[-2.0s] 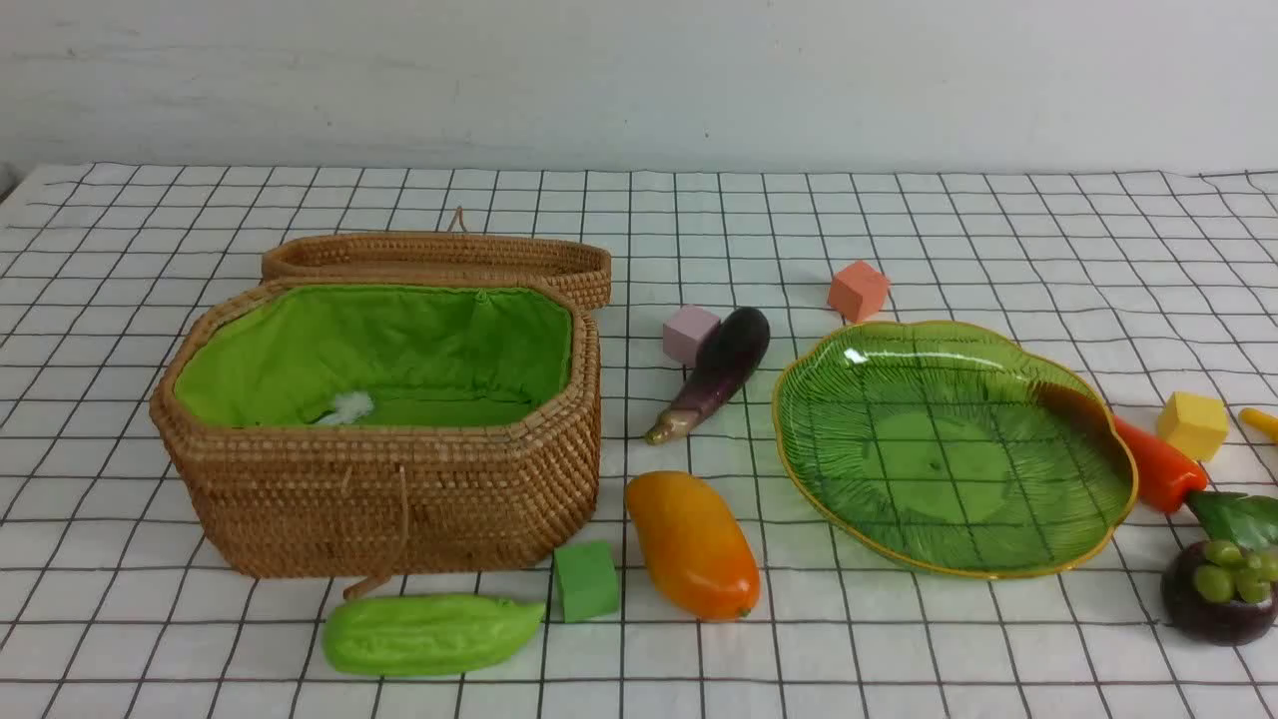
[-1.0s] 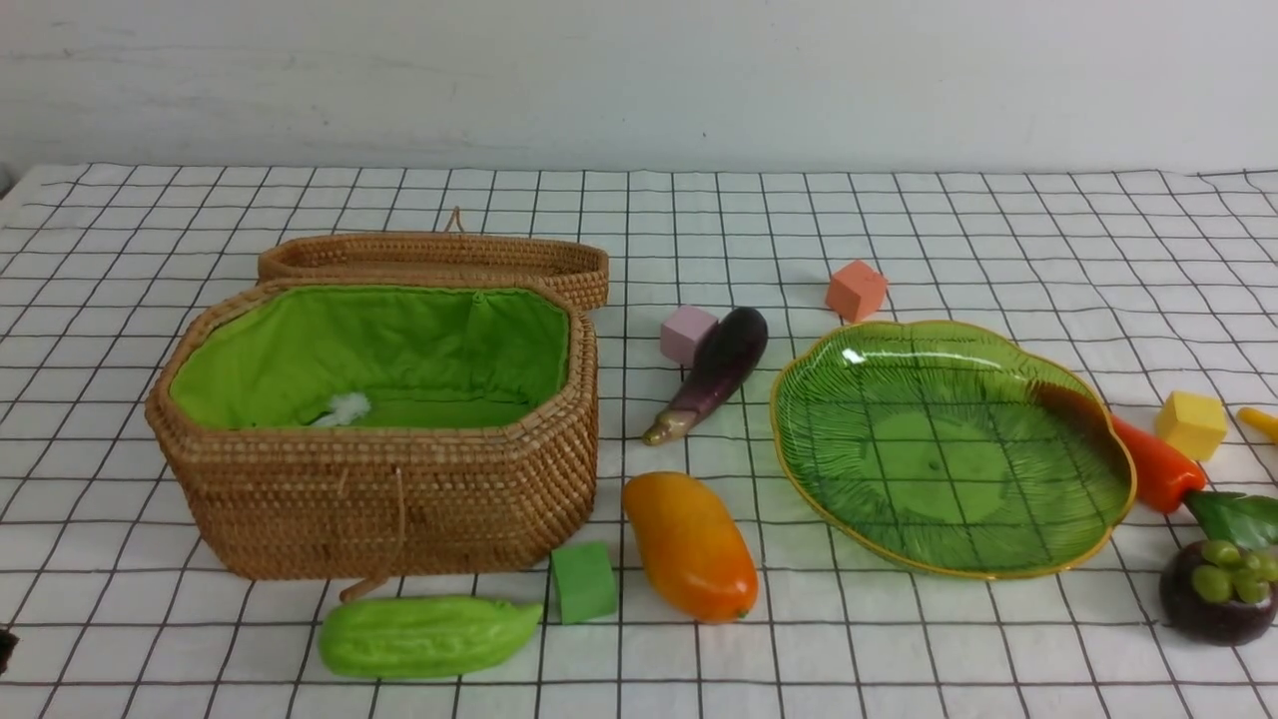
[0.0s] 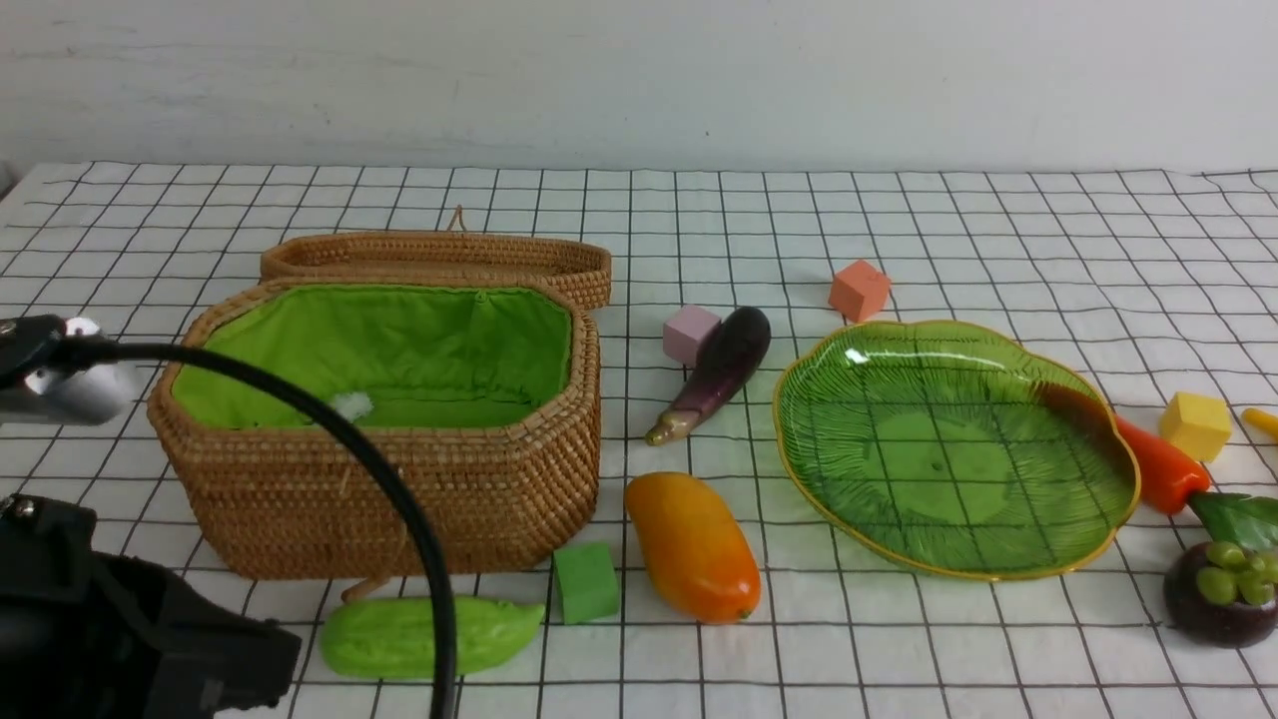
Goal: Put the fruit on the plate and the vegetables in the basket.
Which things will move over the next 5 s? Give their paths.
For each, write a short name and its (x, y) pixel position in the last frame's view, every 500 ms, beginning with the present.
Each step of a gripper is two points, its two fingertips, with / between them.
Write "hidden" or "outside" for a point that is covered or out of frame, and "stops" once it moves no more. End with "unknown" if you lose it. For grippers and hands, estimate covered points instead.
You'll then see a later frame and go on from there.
green bitter gourd: (431, 633) (431, 633) (431, 633) (431, 633) (443, 606) (447, 495) (403, 368) (418, 361) (429, 431) hidden hidden
robot's left gripper: (275, 664)/(275, 664) outside outside (414, 595)/(430, 691) (411, 659)/outside (388, 409)/(406, 490) (358, 287)/(358, 361) (331, 212)/(366, 327) (604, 343)/(625, 361) (721, 371)/(746, 386) (676, 380)/(723, 413)

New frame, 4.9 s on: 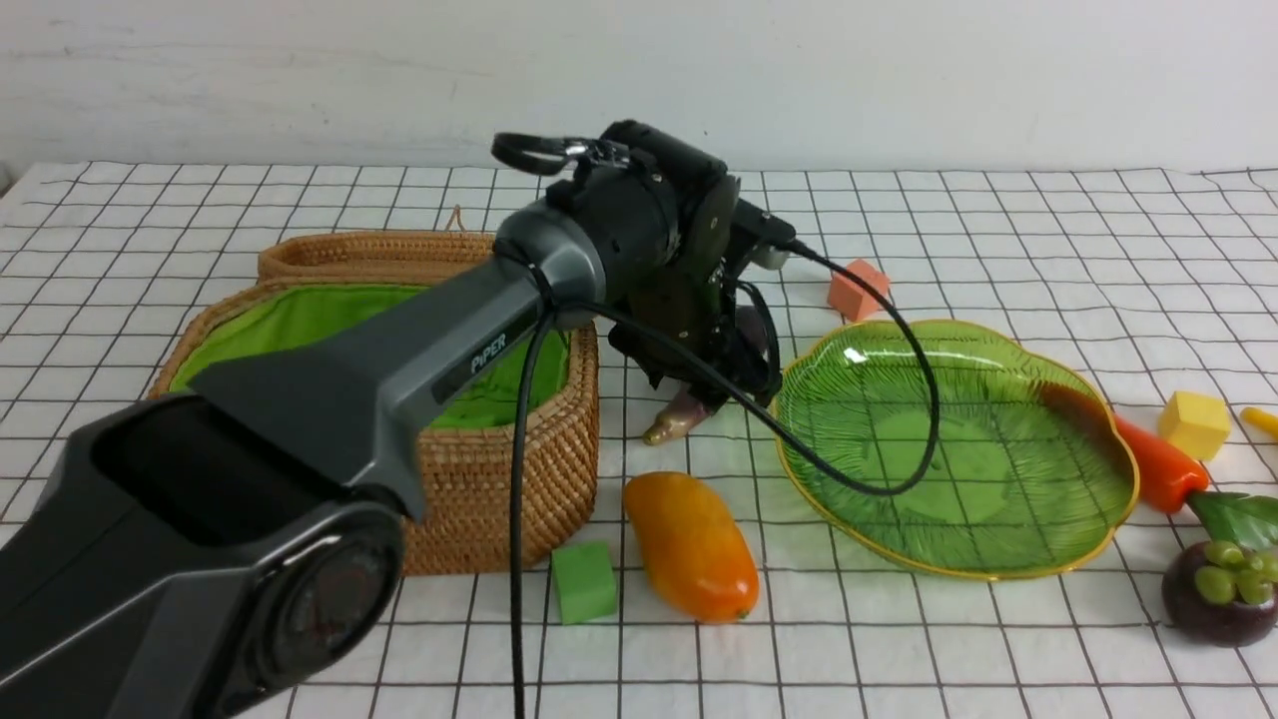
purple eggplant: (715, 373) (715, 373) (723, 318) (655, 177) (361, 308) (377, 356) (407, 405) hidden (407, 405) stops
robot's left gripper: (673, 373)/(722, 404) (674, 404)/(716, 438) (686, 366)/(715, 389) (587, 191)/(615, 233) (255, 302)/(264, 349) (281, 268)/(301, 358) (527, 417)/(542, 424) (704, 564)/(790, 589) (660, 517)/(757, 546) (660, 526)/(748, 556) (648, 534)/(731, 567)

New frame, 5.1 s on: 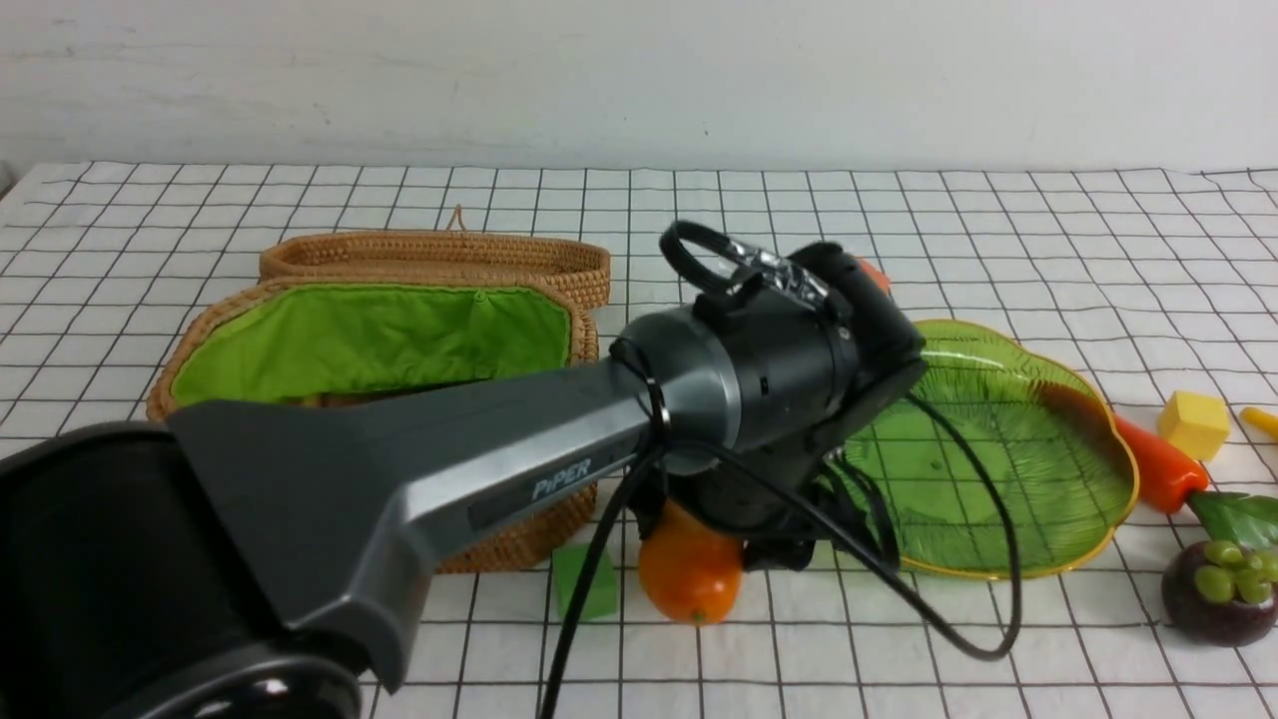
orange mango: (693, 549) (897, 418) (915, 451) (1000, 486) (1043, 500) stops
dark purple mangosteen: (1220, 591) (1220, 591) (1220, 591) (1220, 591) (1220, 591) (1220, 591) (1221, 591) (1223, 589) (1213, 498) (986, 415) (887, 459)
robot's left gripper: (662, 519)/(747, 551) (889, 361)/(977, 398) (866, 396)/(959, 433) (801, 256)/(865, 273) (607, 245)/(607, 245) (366, 622)/(366, 622) (321, 532)/(321, 532) (321, 533)/(321, 533) (214, 494)/(214, 494) (224, 518)/(224, 518) (233, 536)/(233, 536)
robot's right gripper: outside outside outside outside (1247, 508)/outside (1267, 525)/outside (1157, 573)/(1271, 595) (1155, 600)/(1254, 615) (1173, 546)/outside (878, 375)/(953, 372) (898, 364)/(976, 353)

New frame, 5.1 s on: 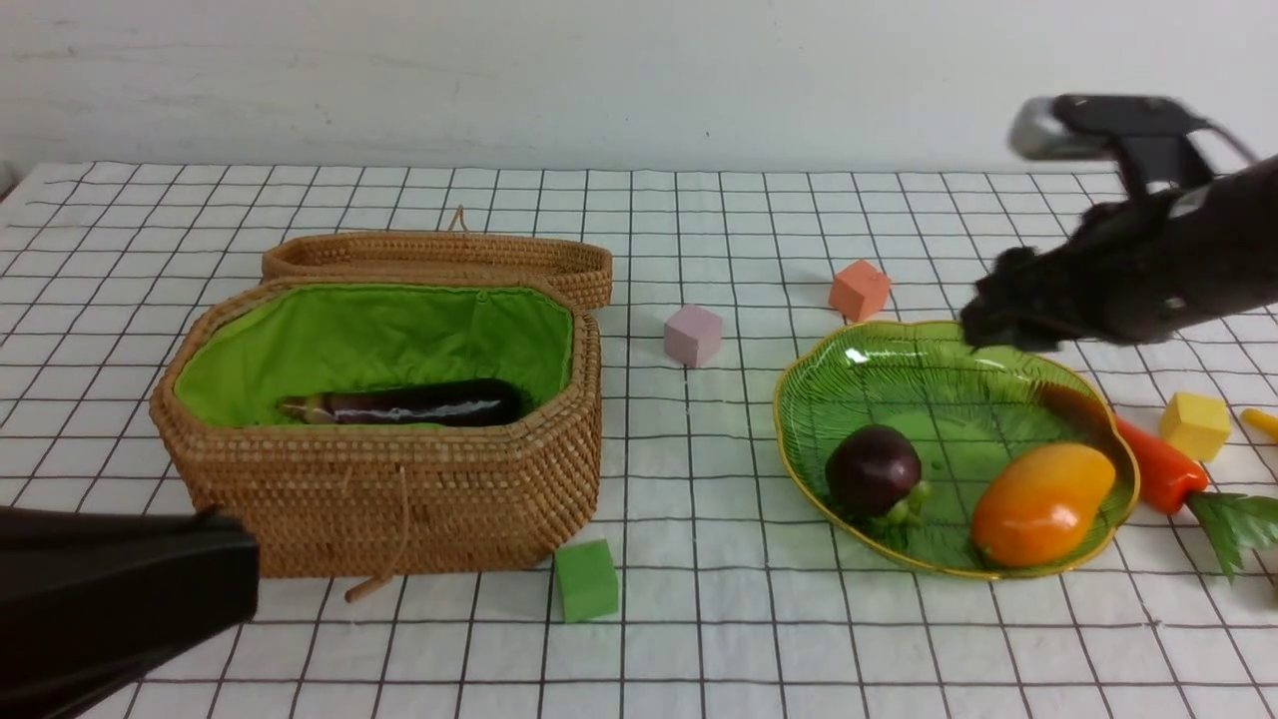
yellow banana: (1270, 427) (1270, 427) (1270, 429) (1268, 444) hidden hidden (979, 203) (809, 215) (902, 342) (950, 406) (955, 402)
robot's left gripper: (238, 547)/(238, 547) (252, 683)/(252, 683) (253, 689)/(253, 689) (254, 690)/(254, 690) (254, 689)/(254, 690) (250, 650)/(250, 653) (157, 446)/(158, 447) (76, 364)/(78, 365) (142, 434)/(144, 436) (146, 442)/(149, 443) (196, 394)/(198, 396)
robot's right gripper: (965, 332)/(1034, 325) outside outside outside outside outside (885, 209)/(940, 207) (899, 240)/(954, 230) (960, 351)/(1009, 348) (952, 367)/(1041, 360) (1188, 400)/(1259, 393)

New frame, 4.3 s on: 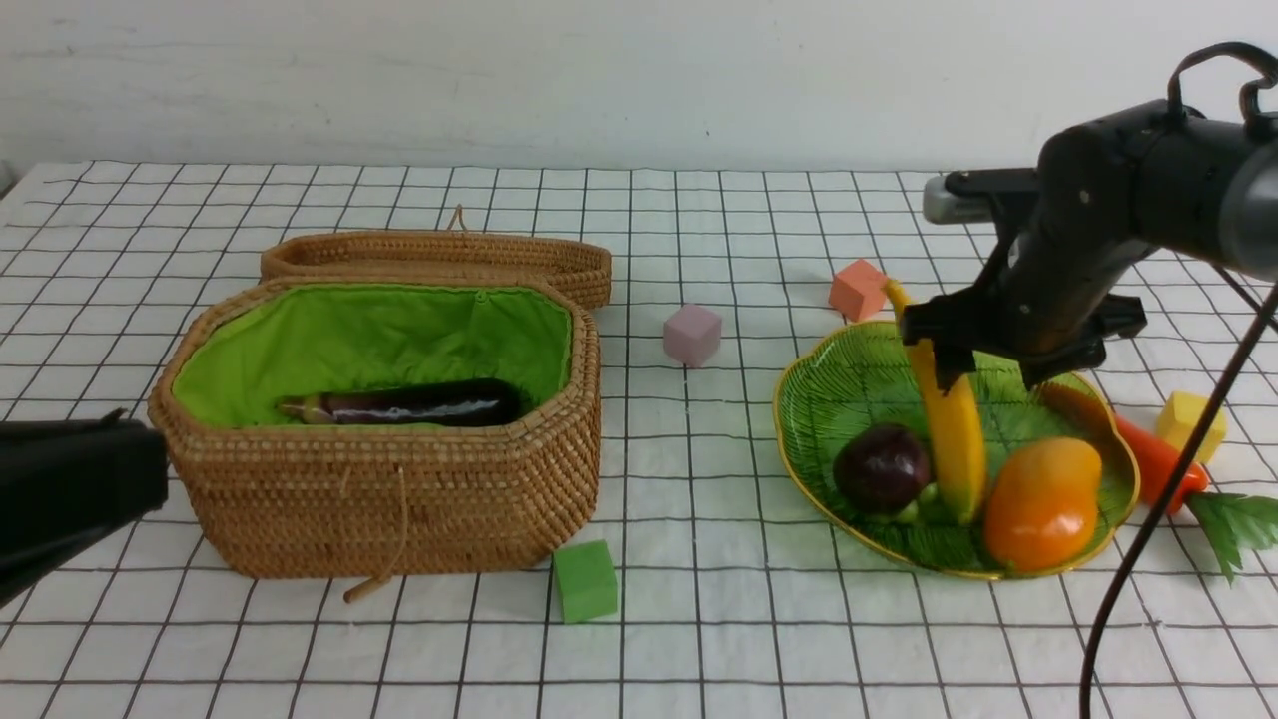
orange carrot with green leaves: (1156, 465) (1156, 465) (1156, 465) (1156, 465) (1160, 465) (1163, 464) (1211, 387) (981, 173) (526, 197) (375, 330) (405, 393)
robot's left gripper: (144, 447)/(147, 448) (167, 394)/(170, 396) (218, 454)/(220, 457) (219, 466)/(221, 468) (219, 466)/(221, 468) (219, 465)/(221, 469) (219, 470)/(222, 473) (126, 446)/(130, 448) (3, 426)/(8, 427) outside/(2, 437) outside
robot's right gripper: (940, 379)/(1018, 374) (1139, 342)/(1214, 323) (1158, 422)/(1218, 415) (1152, 489)/(1212, 480) (1134, 498)/(1193, 490) (1134, 501)/(1183, 493) (1189, 441)/(1248, 437) (998, 211)/(1048, 213) (368, 234)/(422, 191) (338, 333)/(410, 259) (727, 249)/(745, 237)

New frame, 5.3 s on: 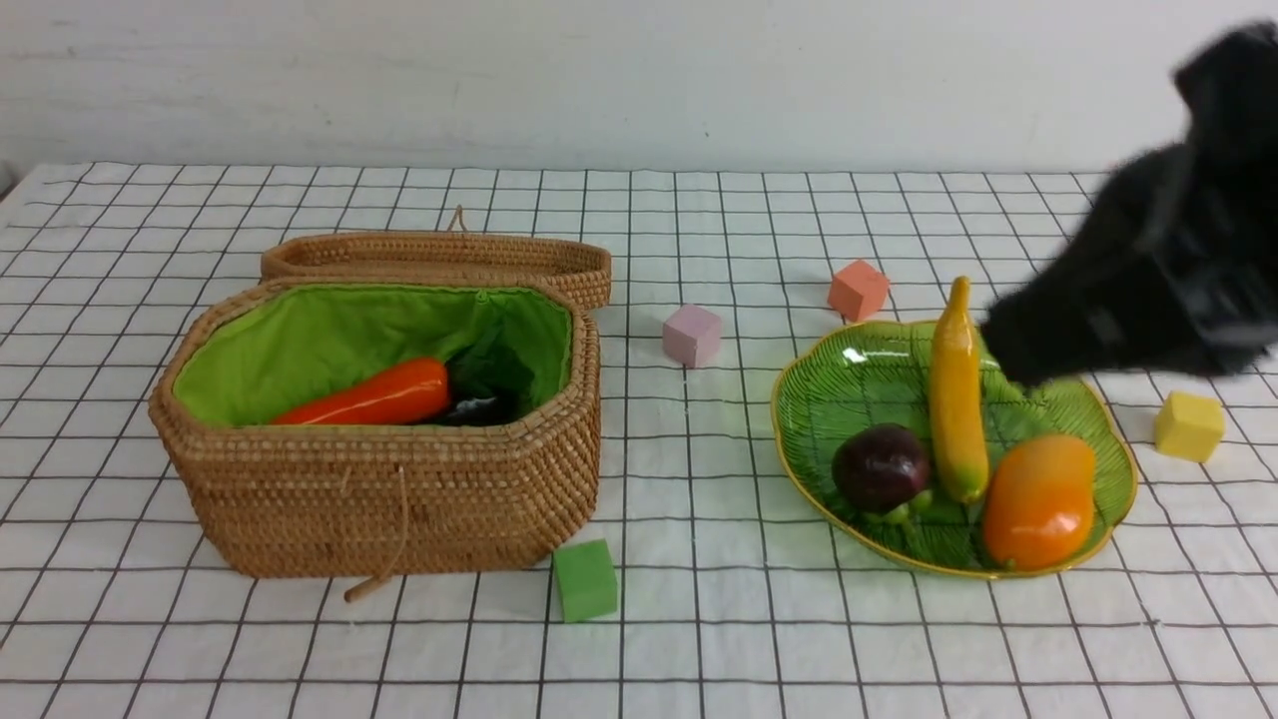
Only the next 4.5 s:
robot's left gripper: outside outside outside outside outside outside (111, 696)/(111, 696) (28, 709)/(28, 709) outside outside
robot's right gripper: (984, 338)/(986, 337) outside outside outside outside stops

